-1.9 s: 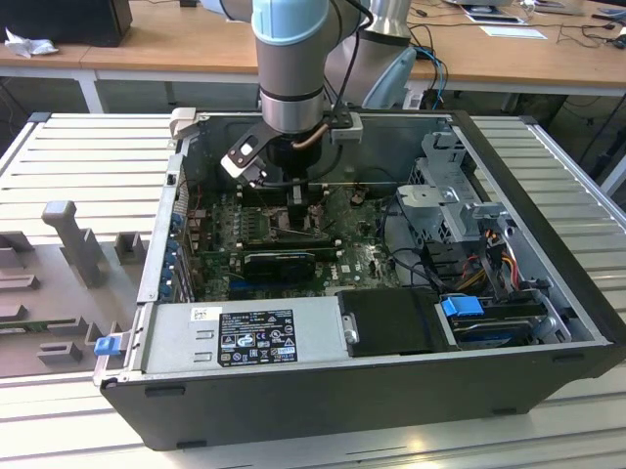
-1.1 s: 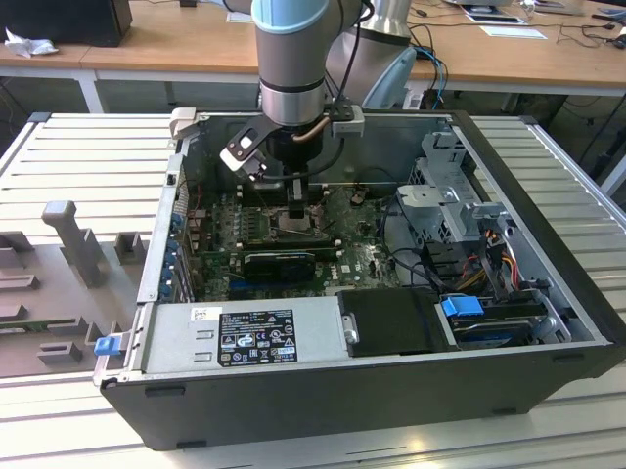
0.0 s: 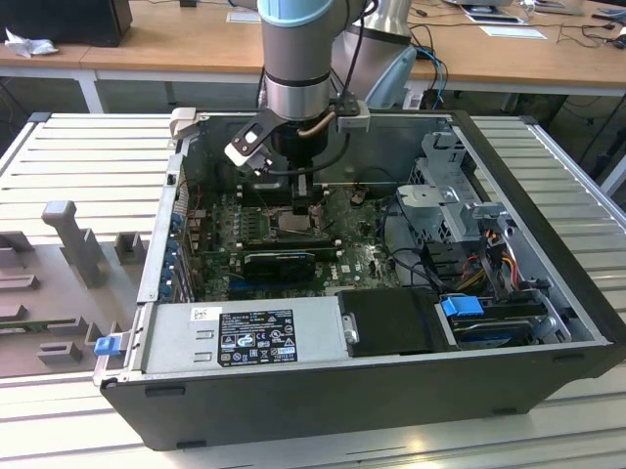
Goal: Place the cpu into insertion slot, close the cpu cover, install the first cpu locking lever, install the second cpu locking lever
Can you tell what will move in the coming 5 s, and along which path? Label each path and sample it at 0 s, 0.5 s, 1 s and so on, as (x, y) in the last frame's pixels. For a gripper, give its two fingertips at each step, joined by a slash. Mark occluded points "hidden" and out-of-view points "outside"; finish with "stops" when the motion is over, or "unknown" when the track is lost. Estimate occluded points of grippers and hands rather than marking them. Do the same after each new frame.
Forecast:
gripper: (301, 214)/(301, 214) (302, 199)/(302, 199) (305, 190)/(305, 190) (312, 190)/(312, 190) (314, 190)/(314, 190) (319, 190)/(318, 190) (325, 190)/(325, 190) (333, 190)/(333, 190) (342, 191)/(341, 191) (349, 193)/(348, 192) (358, 195)/(358, 195)

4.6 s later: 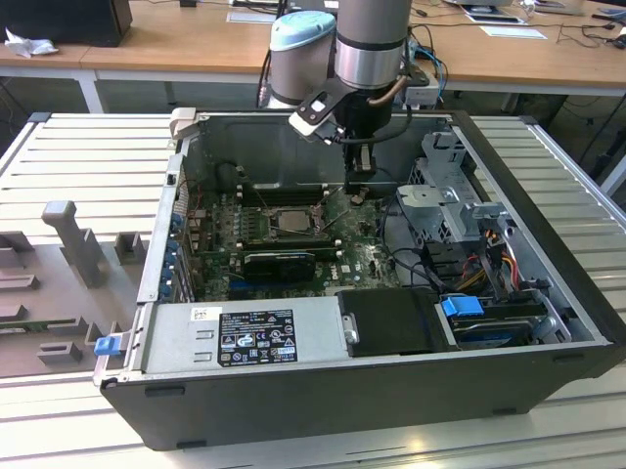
first metal CPU locking lever: (335, 219) (334, 218) (332, 217) (331, 216) (325, 215) (317, 216) (312, 218) (306, 221) (303, 224) (299, 227) (296, 230)
gripper: (351, 193)/(351, 193) (359, 195)/(359, 195) (359, 198)/(359, 198) (353, 201)/(353, 201) (339, 201)/(339, 201) (323, 205)/(323, 204) (318, 211)/(318, 211) (310, 211)/(310, 211) (294, 212)/(294, 212) stops

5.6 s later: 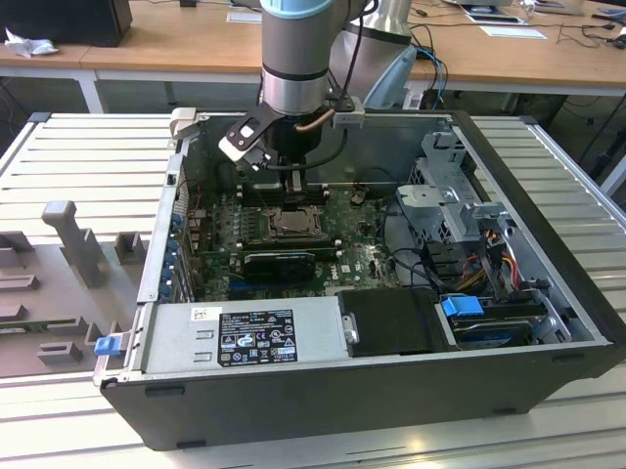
gripper: (290, 210)/(290, 210) (290, 204)/(290, 204) (290, 199)/(290, 199) (290, 195)/(290, 195) (291, 186)/(291, 186) stops

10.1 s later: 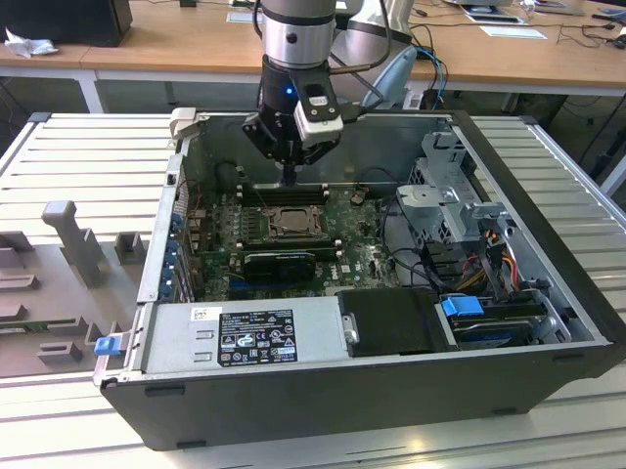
gripper: (289, 184)/(289, 184) (289, 185)/(289, 185) (284, 185)/(284, 185) (274, 188)/(274, 188) (272, 192)/(271, 192) (270, 194)/(269, 194) (267, 194)/(266, 194) (264, 194)/(263, 194) (261, 195)/(260, 195) (257, 195)/(256, 195) (245, 198)/(244, 198)

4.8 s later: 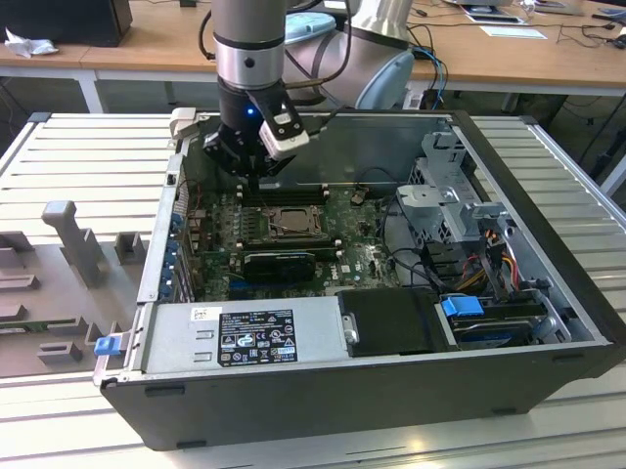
second metal CPU locking lever: (260, 198) (260, 198) (260, 198) (260, 198) (261, 198) (265, 197) (273, 196) (283, 199) stops
gripper: (254, 196)/(253, 196) (242, 198)/(242, 198) (242, 196)/(242, 196) (240, 191)/(240, 191) (241, 190)/(240, 190) (252, 188)/(251, 188) (269, 188)/(268, 188) (281, 187)/(281, 187) (285, 192)/(285, 192) (289, 192)/(289, 192) (293, 194)/(293, 194)

